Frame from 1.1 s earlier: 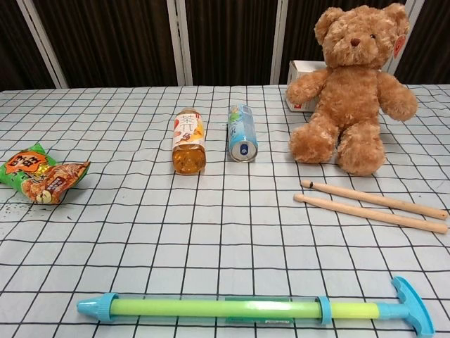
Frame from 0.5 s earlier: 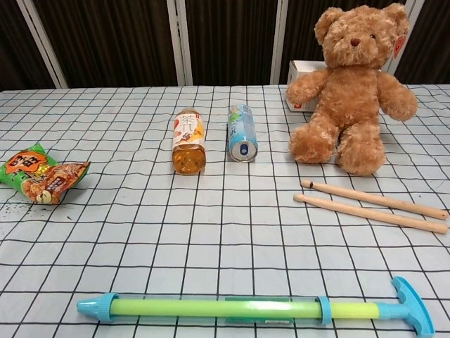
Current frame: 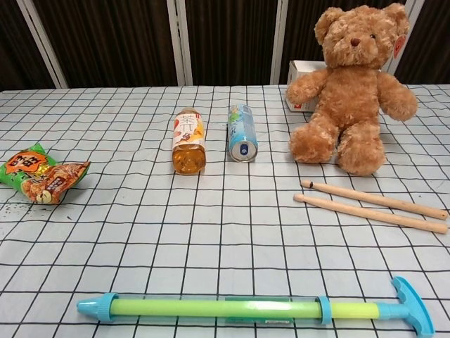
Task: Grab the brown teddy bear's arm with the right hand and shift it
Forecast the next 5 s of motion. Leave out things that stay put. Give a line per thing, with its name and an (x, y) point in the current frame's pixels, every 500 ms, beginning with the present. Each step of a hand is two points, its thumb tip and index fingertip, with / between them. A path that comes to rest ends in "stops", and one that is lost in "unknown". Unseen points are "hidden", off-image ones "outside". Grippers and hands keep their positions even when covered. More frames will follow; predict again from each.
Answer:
black robot hand with orange thumb tip: outside outside outside (419, 114)/(427, 104) (406, 111)/(417, 101) (390, 106)/(402, 94) (390, 104)/(400, 94) (394, 99)/(406, 91) (395, 104)/(407, 94) (390, 106)/(403, 95) (391, 111)/(404, 99)

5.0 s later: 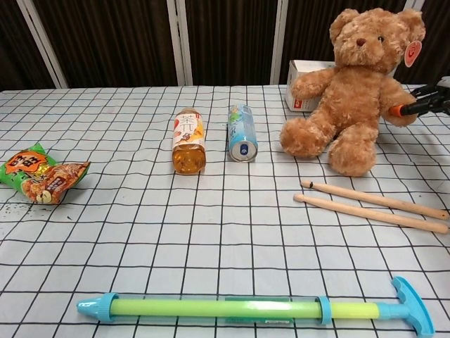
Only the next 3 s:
brown teddy bear: (354, 92) (345, 90) (349, 90) stops
black robot hand with orange thumb tip: (391, 111)/(404, 99) (385, 103)/(397, 92) (390, 101)/(403, 92) (392, 110)/(404, 98) (391, 111)/(403, 97) (392, 116)/(402, 98) (413, 121)/(418, 102)

